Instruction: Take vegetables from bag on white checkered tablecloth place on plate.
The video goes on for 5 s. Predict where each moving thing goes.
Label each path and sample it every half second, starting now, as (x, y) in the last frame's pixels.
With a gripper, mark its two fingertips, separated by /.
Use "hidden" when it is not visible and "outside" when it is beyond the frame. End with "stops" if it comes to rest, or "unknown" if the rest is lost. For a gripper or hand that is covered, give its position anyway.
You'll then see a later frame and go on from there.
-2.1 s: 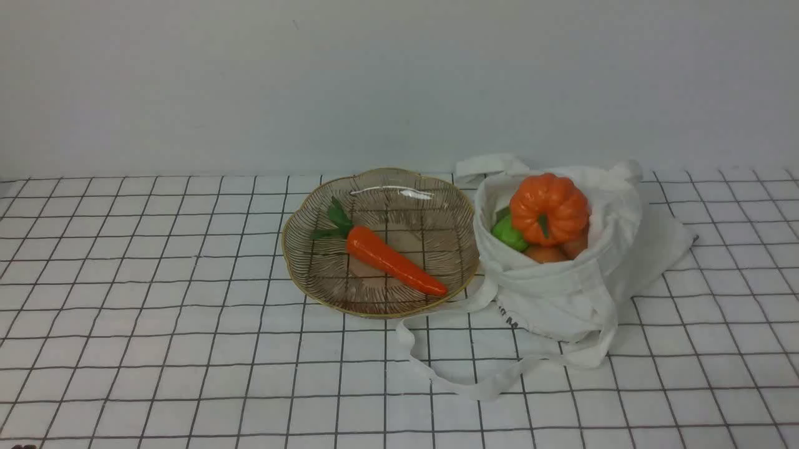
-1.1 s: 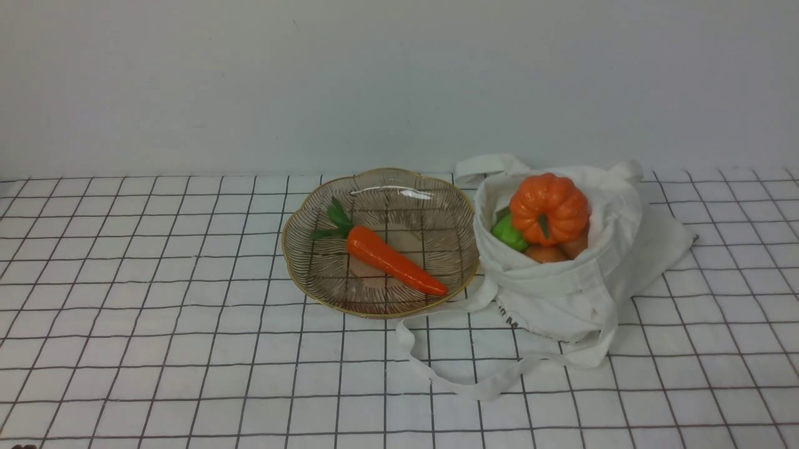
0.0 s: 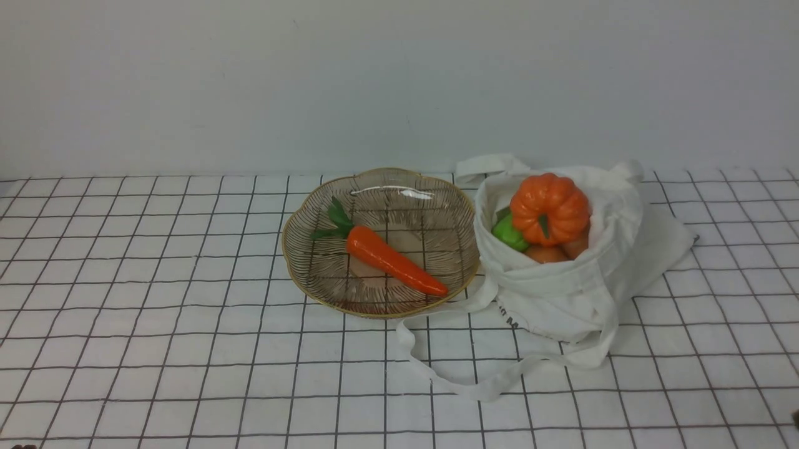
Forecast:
small orange pumpkin: (549, 210) (549, 210) (549, 210) (548, 203) (544, 176) (541, 150) (446, 174) (412, 233) (431, 229) (406, 211) (403, 211)
robot's right gripper: outside outside (651, 296)/(653, 296) (553, 189)/(600, 178) (524, 208)/(575, 193) (529, 182)/(573, 169) (421, 169)/(465, 158) (385, 223)/(435, 207) (447, 122)/(500, 108) (752, 36)/(769, 27) outside

